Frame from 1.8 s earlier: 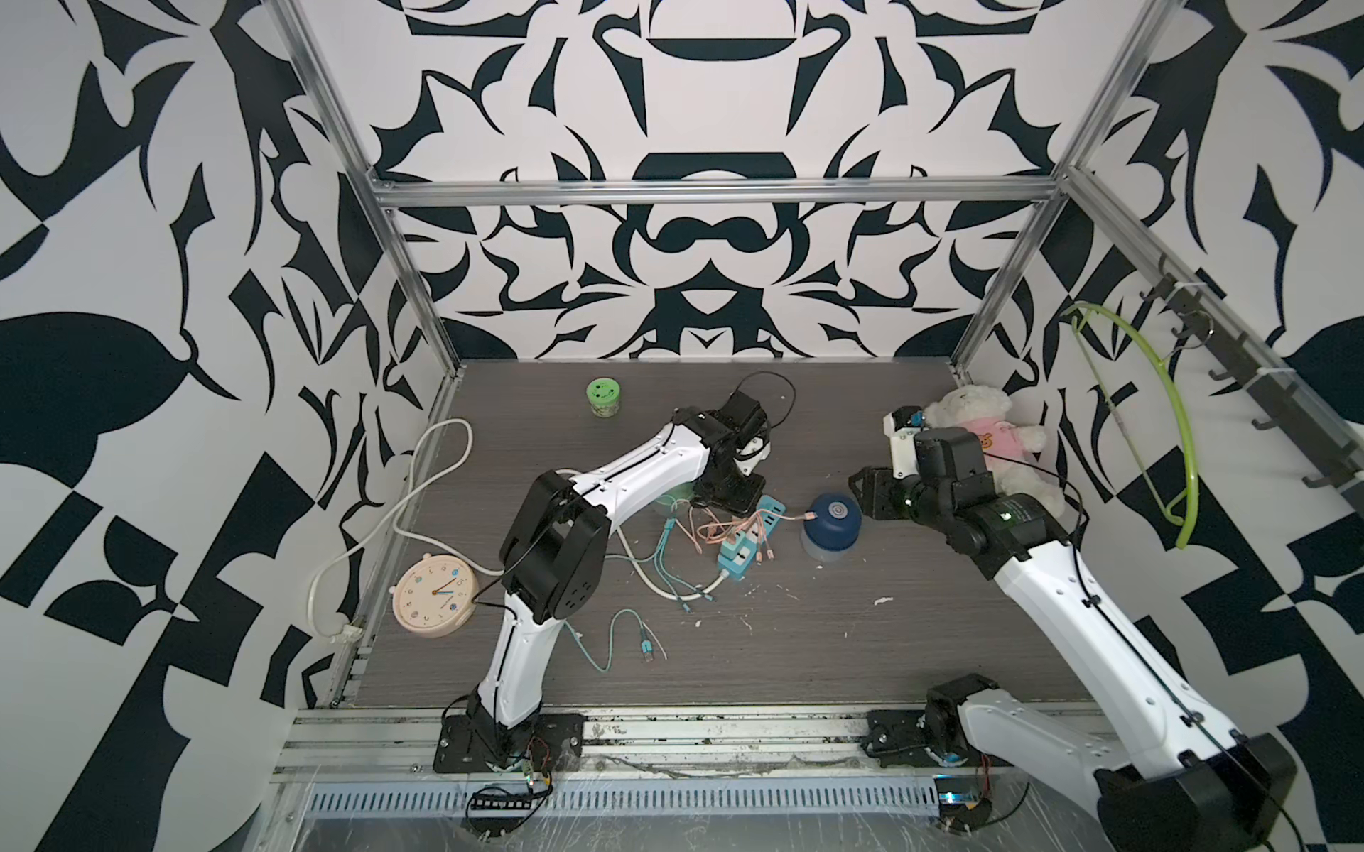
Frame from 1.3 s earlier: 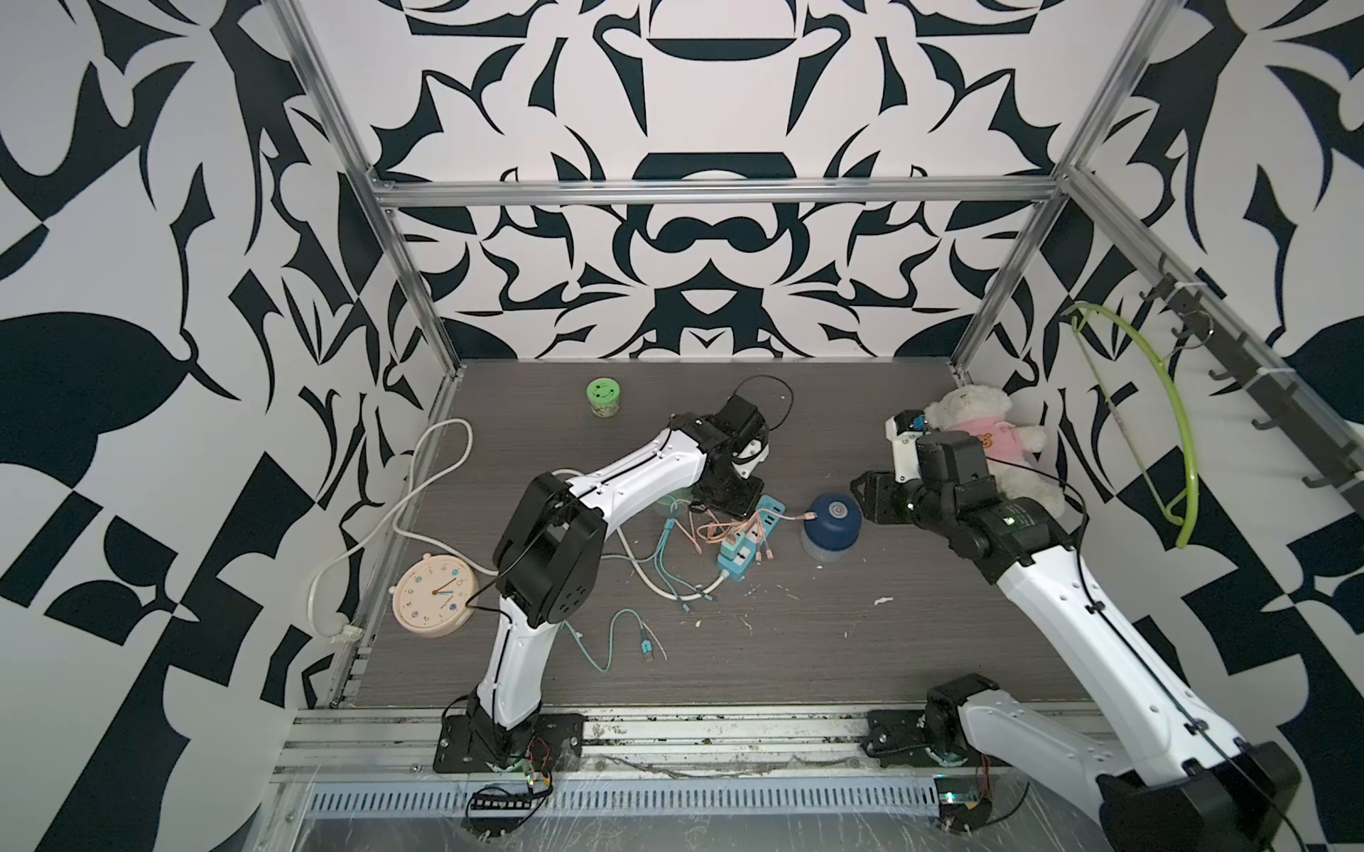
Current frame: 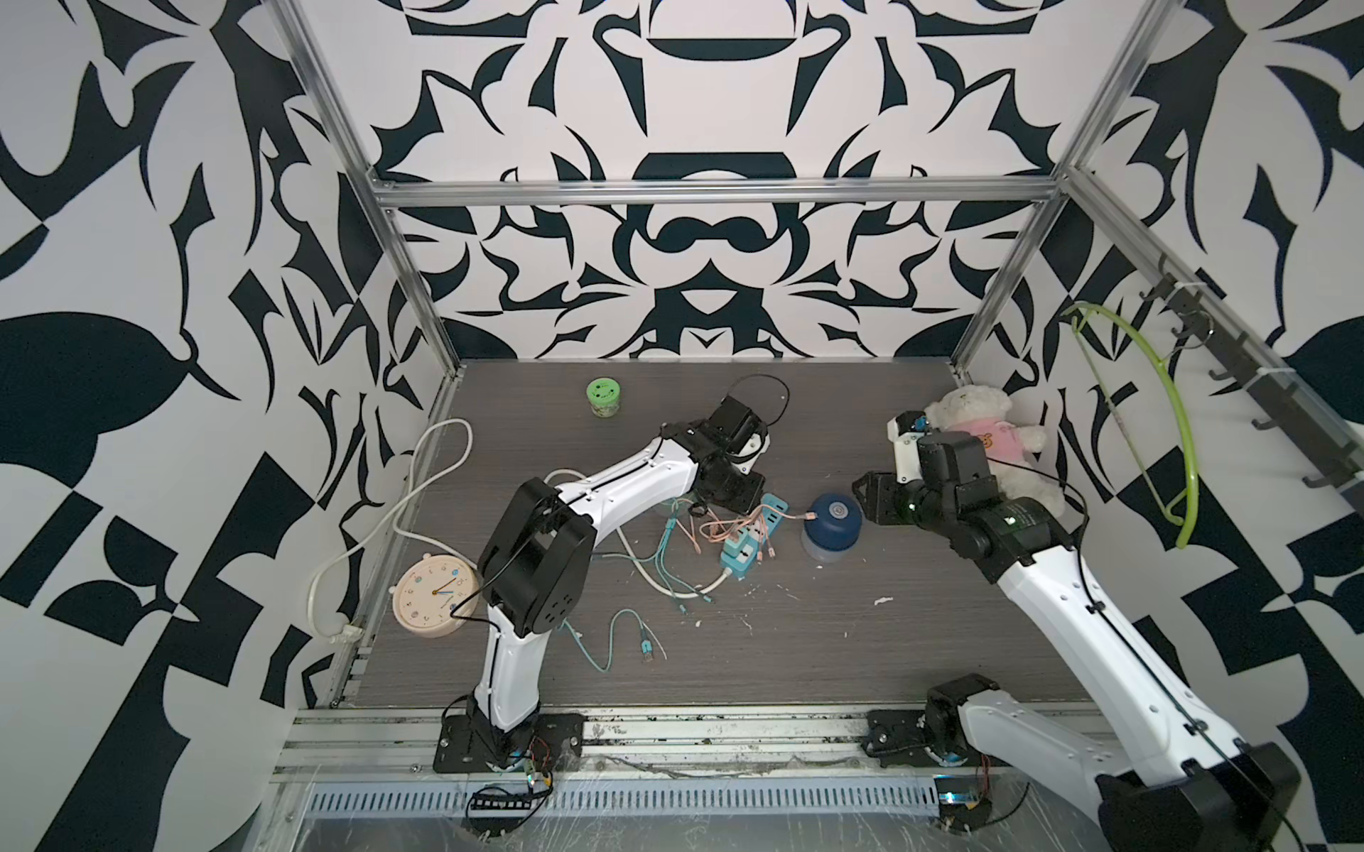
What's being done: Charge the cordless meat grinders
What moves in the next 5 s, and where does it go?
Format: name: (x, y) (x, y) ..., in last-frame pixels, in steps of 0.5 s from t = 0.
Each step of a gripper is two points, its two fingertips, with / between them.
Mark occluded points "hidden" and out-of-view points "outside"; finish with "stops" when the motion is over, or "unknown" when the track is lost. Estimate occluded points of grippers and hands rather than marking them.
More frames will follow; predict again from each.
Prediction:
left gripper: (742, 515)/(754, 509) (740, 522)/(754, 515) (744, 531)/(758, 522) (748, 535)/(761, 527) (748, 537)/(761, 528) (750, 537)/(763, 528) (752, 537)/(765, 528) (746, 540)/(758, 532) (749, 522)/(765, 509) (679, 475)/(695, 461) (594, 483)/(612, 462)
right gripper: (855, 486)/(863, 509) (855, 486)/(863, 509) (855, 486)/(863, 509) (852, 490)/(860, 513) (844, 501)/(852, 522) (841, 497)/(851, 517) (838, 493)/(849, 512) (838, 490)/(848, 509) (836, 488)/(845, 507) (784, 501)/(797, 518) (708, 549)/(724, 563)

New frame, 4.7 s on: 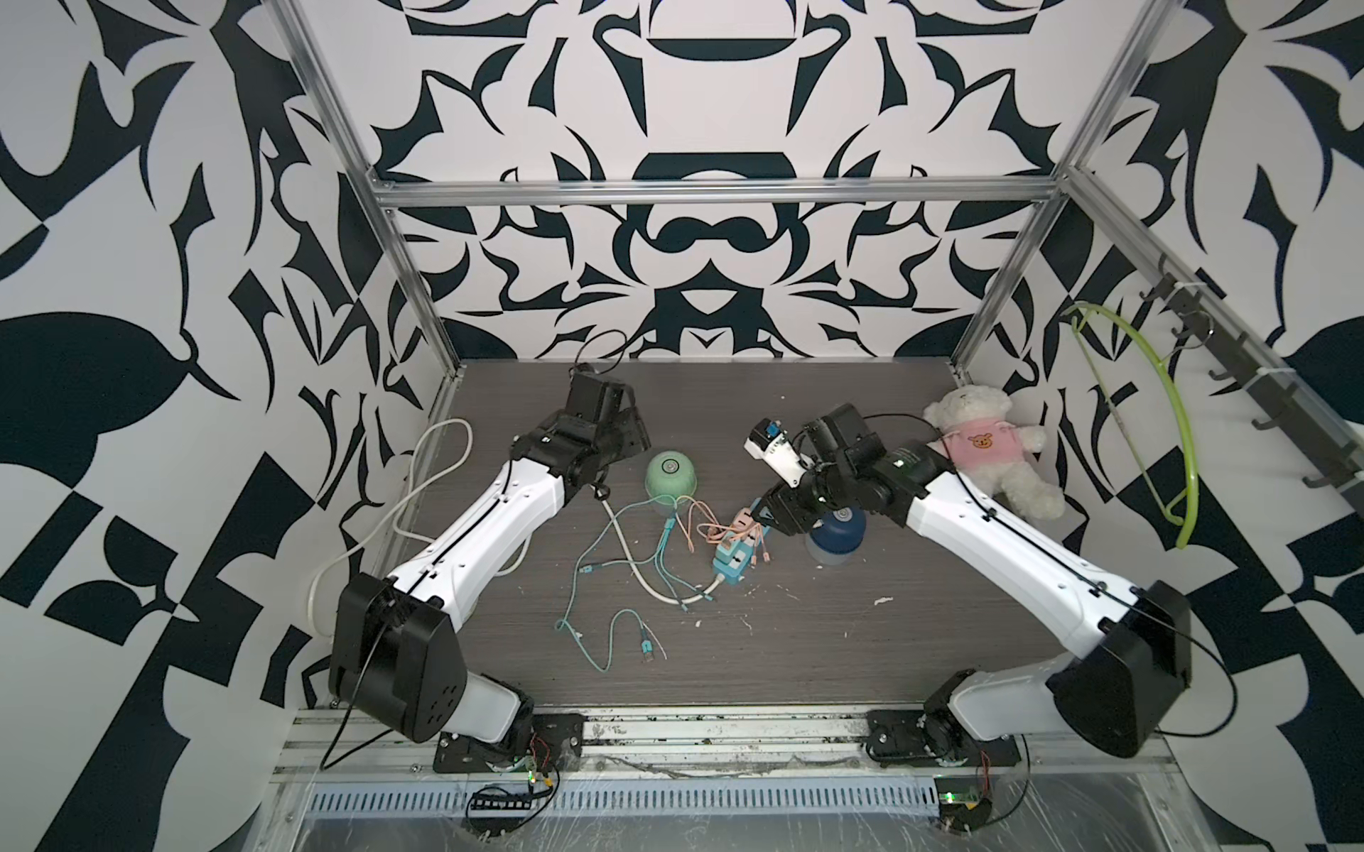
teal multi-head charging cable: (627, 588) (627, 588) (627, 588) (627, 588) (653, 547) (717, 444) (782, 341) (790, 363) (797, 386) stops
left gripper: (635, 454)/(650, 441) (567, 503)/(586, 477) (514, 536)/(536, 502) (492, 538)/(515, 505) (504, 507)/(525, 474) (543, 438)/(557, 402) (582, 368)/(590, 330) (664, 391)/(675, 362) (746, 413)/(759, 394) (759, 383)/(765, 375) (762, 382)/(766, 376)
right gripper: (752, 513)/(767, 528) (679, 573)/(695, 585) (615, 629)/(633, 639) (577, 655)/(591, 662) (599, 569)/(609, 575) (691, 366)/(698, 373) (782, 164)/(786, 170) (765, 247)/(768, 255) (748, 330)/(750, 339) (748, 330)/(750, 339) (775, 335)/(777, 345)

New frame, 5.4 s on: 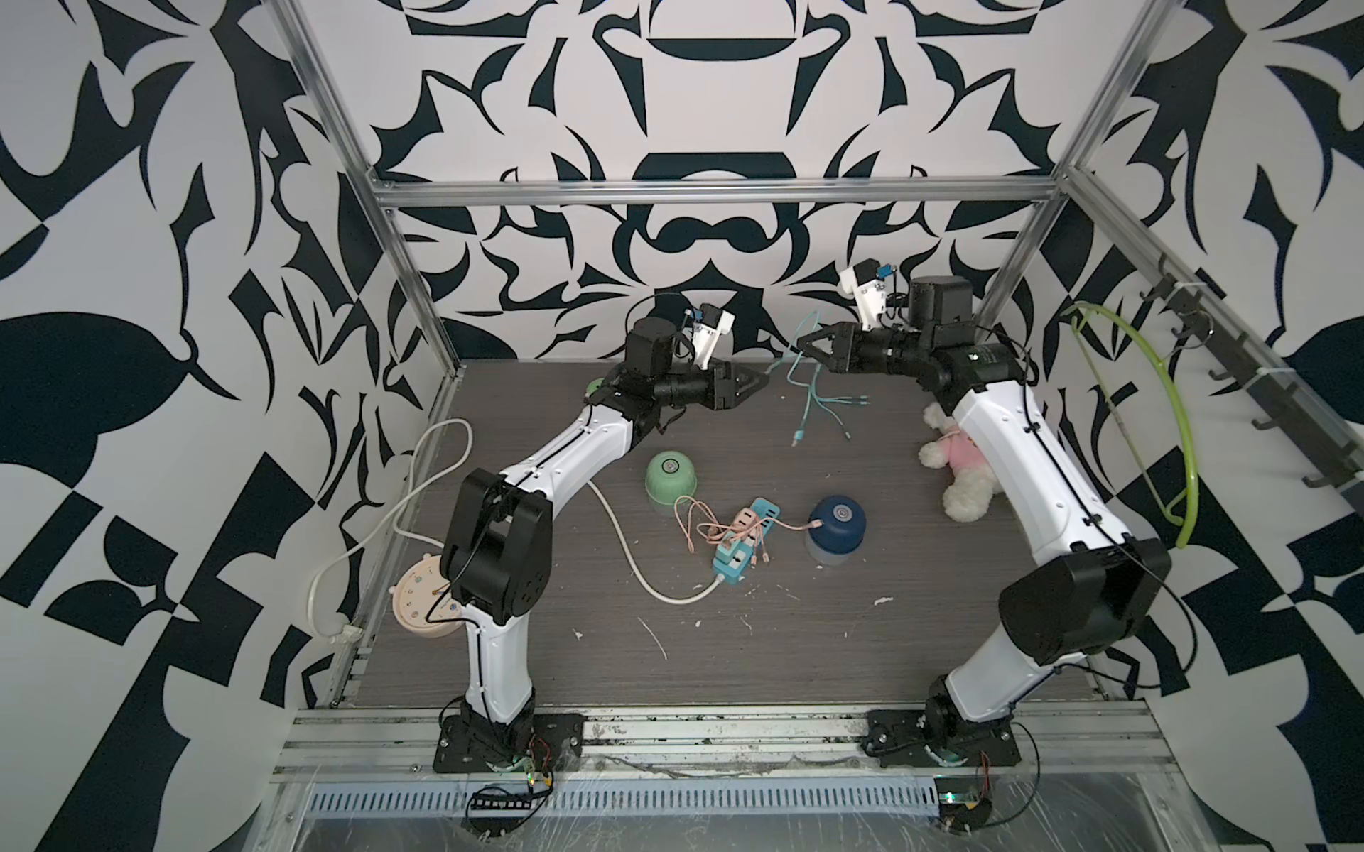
teal multi-head charging cable: (812, 388) (810, 398) (802, 395) (794, 392) (789, 390) (789, 390) (784, 397) (771, 415) stops
left gripper: (765, 381)/(767, 377) (786, 379)/(789, 373) (779, 369)/(781, 363) (772, 358)/(772, 352) (768, 351)/(768, 345) (770, 351)/(770, 345) (759, 367)/(760, 360) (729, 405)/(731, 398) (738, 425)/(741, 416) stops
right gripper: (797, 339)/(799, 349) (774, 351)/(776, 358) (772, 380)/(776, 388) (770, 410)/(776, 420) (769, 424)/(774, 435) (766, 416)/(771, 427) (763, 411)/(767, 419) (757, 407)/(761, 413) (753, 399)/(757, 407) (754, 394)/(758, 403) (742, 386)/(746, 394)

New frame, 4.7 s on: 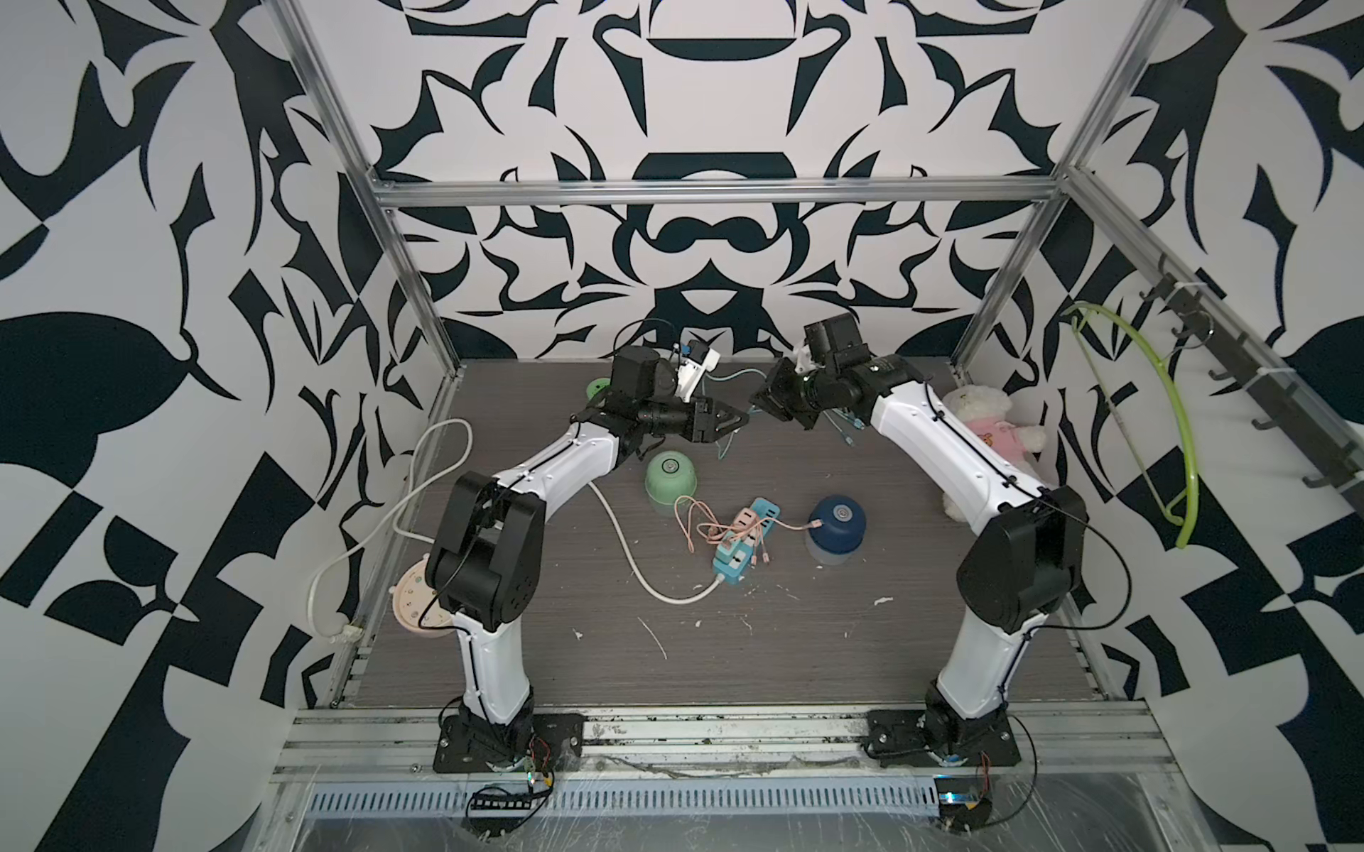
right gripper: (752, 394)/(757, 403) (735, 381)/(740, 388) (752, 381)/(754, 388) (752, 379)/(754, 386) (748, 381)/(752, 388) (744, 364)/(750, 375) (746, 362)/(754, 379) (742, 363)/(751, 380) (739, 365)/(748, 382) (738, 371)/(747, 387) (744, 377)/(754, 392)

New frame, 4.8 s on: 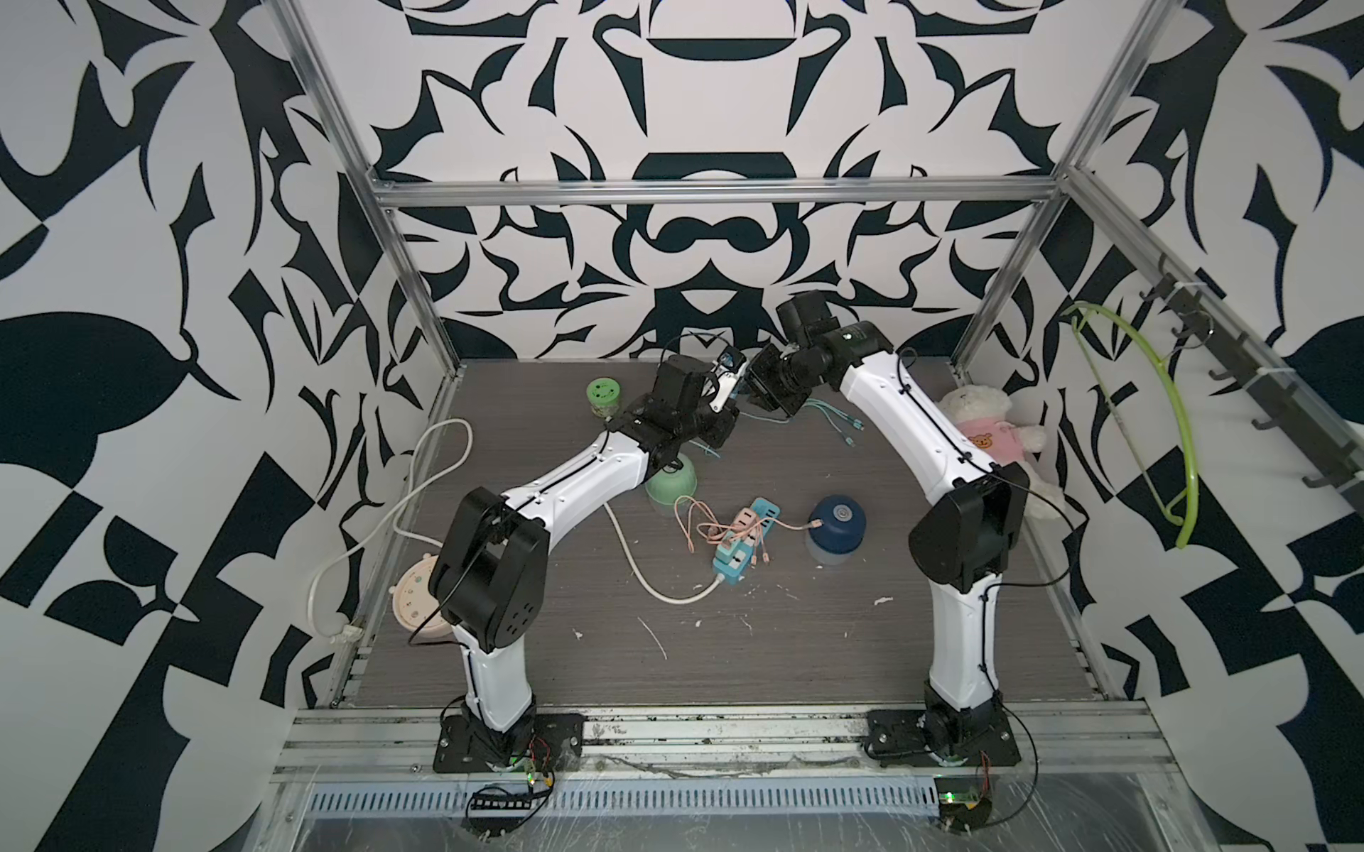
right gripper: (737, 375)/(746, 390) (754, 379)/(765, 396) (754, 380)/(765, 397) (770, 380)/(782, 398) (778, 383)/(791, 401) (754, 389)/(764, 401) (754, 383)/(760, 393) (757, 380)/(761, 388) (767, 371)/(769, 379) (764, 368)/(766, 377) (753, 377)/(755, 386)

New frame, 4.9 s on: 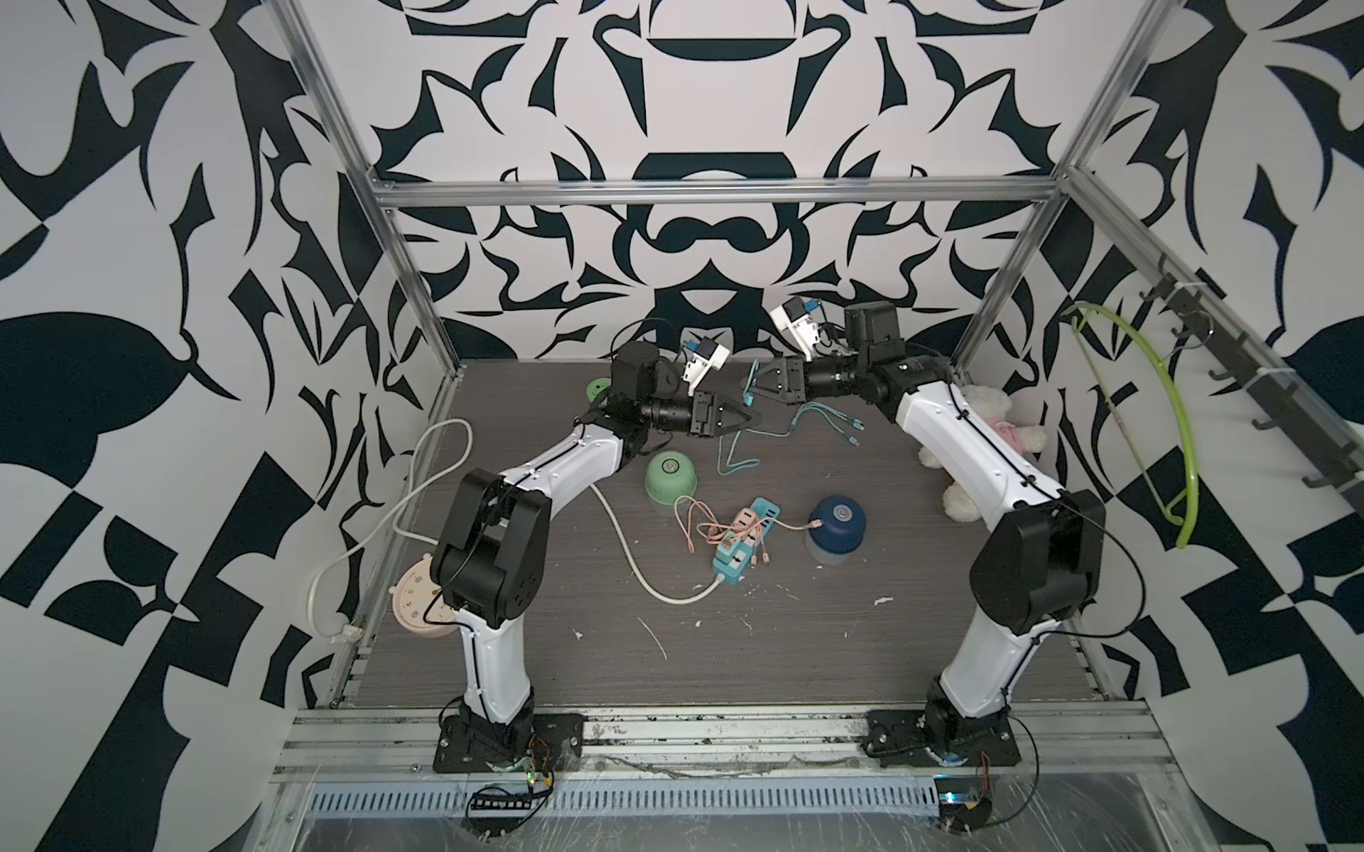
left gripper: (746, 426)/(752, 415) (745, 418)/(750, 408) (745, 414)/(749, 403) (748, 417)/(752, 405) (752, 425)/(754, 412) (758, 428)/(761, 417) (713, 440)/(724, 419) (679, 436)/(689, 404) stops
right gripper: (752, 377)/(754, 386) (755, 377)/(757, 386) (757, 380)/(759, 389) (757, 390)/(761, 398) (755, 395)/(759, 404) (753, 400)/(757, 408) (752, 462)/(758, 469) (746, 494)/(753, 500) stops

